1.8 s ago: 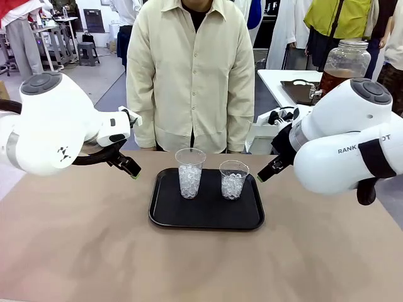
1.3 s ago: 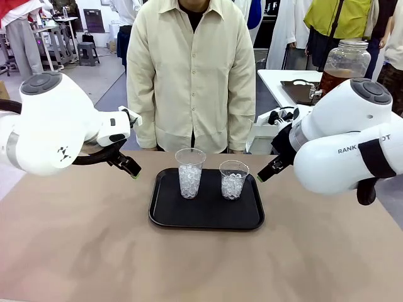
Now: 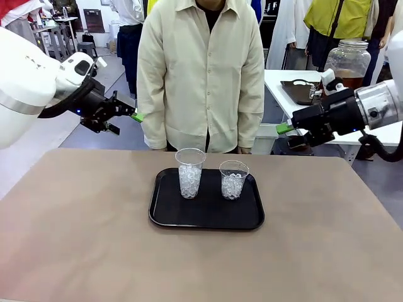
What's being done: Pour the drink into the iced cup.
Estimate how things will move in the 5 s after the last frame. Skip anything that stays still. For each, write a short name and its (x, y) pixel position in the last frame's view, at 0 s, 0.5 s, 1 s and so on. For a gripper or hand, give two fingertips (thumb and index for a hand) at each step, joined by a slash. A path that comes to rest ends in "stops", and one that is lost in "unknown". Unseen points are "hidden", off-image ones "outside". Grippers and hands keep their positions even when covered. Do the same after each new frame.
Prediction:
hand on the left: (165, 157)/(161, 163) (175, 154)/(171, 160) (179, 152)/(176, 157) (179, 151)/(175, 157) (177, 150)/(174, 156) (178, 151)/(175, 156) (179, 151)/(175, 157) (181, 151)/(177, 156) (182, 150)/(178, 155) (181, 150)/(177, 155) (176, 151)/(172, 157)
hand on the right: (239, 154)/(243, 159) (246, 154)/(250, 159) (250, 154)/(254, 159) (250, 154)/(254, 159) (249, 155)/(253, 160) (253, 154)/(257, 159) (263, 139)/(269, 145) (260, 134)/(260, 144) (251, 137)/(243, 152) (247, 139)/(240, 154) (246, 138)/(241, 153)
robot's left gripper: (141, 119)/(120, 131) (138, 124)/(118, 136) (130, 120)/(111, 135) (112, 115)/(105, 140) (120, 116)/(116, 140) (115, 112)/(113, 137) stops
robot's right gripper: (288, 146)/(276, 131) (288, 152)/(277, 138) (292, 153)/(283, 134) (299, 155)/(298, 129) (294, 152)/(296, 126) stops

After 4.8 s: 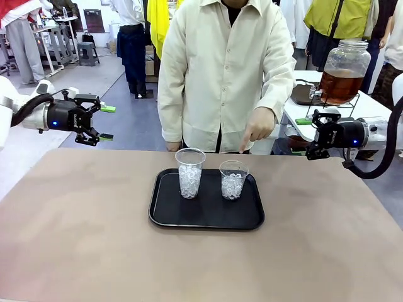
hand on the left: (179, 150)/(176, 156) (171, 153)/(167, 159) (164, 157)/(160, 163) (162, 158)/(157, 164) outside outside outside outside outside outside outside
hand on the right: (247, 138)/(241, 153) (245, 138)/(241, 154) (240, 137)/(239, 156) (239, 138)/(239, 157) (236, 139)/(237, 159) (236, 139)/(237, 159) (235, 139)/(237, 160) (234, 140)/(236, 159) (236, 144)/(239, 157) (238, 148)/(241, 155) (238, 154)/(242, 157)
robot's right gripper: (292, 150)/(296, 123) (292, 148)/(298, 125) (289, 151)/(295, 142) (289, 152)/(295, 143) (283, 153)/(289, 157) (272, 163)/(276, 176) (270, 166)/(274, 180) (266, 167)/(270, 183) (254, 173)/(259, 189) (248, 174)/(253, 190) (243, 173)/(247, 188)

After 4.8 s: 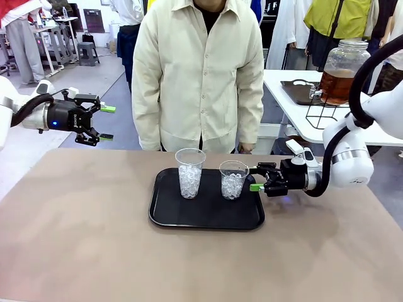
short clear plastic cup with ice: (234, 180) (234, 180) (234, 180) (234, 180) (232, 180) (232, 176) (234, 154) (236, 132) (236, 135) stops
hand on the right: (239, 151)/(243, 154) (237, 158)/(241, 162) (237, 158)/(241, 162) (237, 158)/(241, 162) (239, 157)/(242, 161) (239, 157)/(243, 161) (239, 157)/(243, 161) (239, 158)/(243, 162) (238, 156)/(244, 160) (231, 144)/(248, 148) (223, 133)/(251, 136)
robot's right gripper: (245, 173)/(249, 188) (241, 173)/(244, 187) (234, 173)/(237, 188) (228, 174)/(231, 189) (225, 176)/(228, 188) (224, 177)/(226, 186) (227, 147)/(229, 155) (229, 127)/(230, 134) (229, 131)/(231, 138) stops

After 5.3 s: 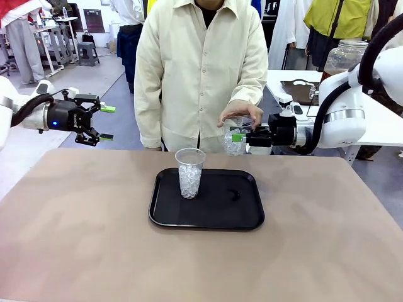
short clear plastic cup with ice: (237, 135) (237, 135) (237, 135) (237, 135) (238, 135) (240, 134) (241, 132) (241, 128) (246, 122) (256, 114) (270, 112)
hand on the left: (160, 157)/(156, 162) (169, 151)/(165, 155) (176, 147)/(173, 150) (177, 147)/(173, 150) (176, 149)/(171, 152) (176, 149)/(172, 152) (176, 149)/(172, 152) (176, 149)/(172, 152) (179, 150)/(175, 154) (198, 149)/(194, 154) (239, 125)/(237, 131)
hand on the right: (219, 126)/(254, 128) (219, 126)/(253, 129) (219, 126)/(253, 130) (220, 126)/(253, 130) (221, 126)/(253, 129) (224, 125)/(253, 127) (227, 123)/(254, 125) (228, 119)/(255, 121) (233, 113)/(259, 117) (245, 105)/(268, 109) (261, 105)/(280, 108)
robot's right gripper: (229, 131)/(231, 138) (229, 131)/(231, 138) (229, 131)/(231, 138) (229, 131)/(231, 138) (231, 131)/(233, 139) (250, 135)/(254, 144) (276, 150)/(281, 163) (286, 154)/(292, 169) stops

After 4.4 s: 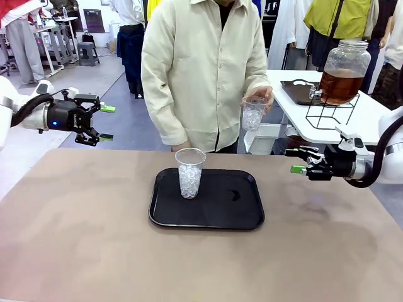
short clear plastic cup with ice: (253, 114) (267, 113) (281, 111) (295, 110) (303, 109) stops
hand on the left: (190, 154)/(186, 159) (231, 130)/(229, 135) (272, 106)/(271, 112) (312, 82)/(314, 88) (317, 79)/(319, 85) (320, 78)/(323, 83) (323, 78)/(325, 83) (324, 78)/(326, 83) (324, 78)/(326, 83) (323, 78)/(326, 83) (319, 80)/(321, 85)
hand on the right: (242, 104)/(265, 109) (258, 105)/(278, 108) (273, 105)/(291, 107) (289, 106)/(303, 106) (296, 107)/(310, 104) (300, 108)/(314, 102) stops

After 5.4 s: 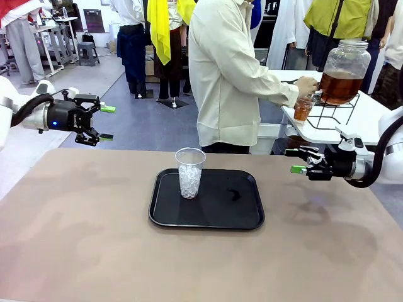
short clear plastic cup with ice: (303, 109) (290, 104) (296, 94) (301, 83) (303, 79) stops
hand on the left: (315, 81)/(317, 86) (303, 89)/(305, 95) (275, 116)/(274, 122) (246, 142)/(243, 148) (230, 153)/(226, 159) (223, 154)/(218, 160) (216, 154)/(210, 160) (207, 152)/(202, 158) (199, 151)/(193, 157) (183, 149)/(179, 152) (179, 130)/(181, 139)
hand on the right: (296, 106)/(311, 101) (283, 103)/(298, 98) (289, 92)/(302, 89) (295, 82)/(307, 81) (296, 78)/(304, 76) (294, 77)/(296, 73) (288, 83)/(287, 78) (269, 111)/(270, 110) (249, 140)/(254, 142) (244, 150)/(248, 152) (248, 152)/(252, 154)

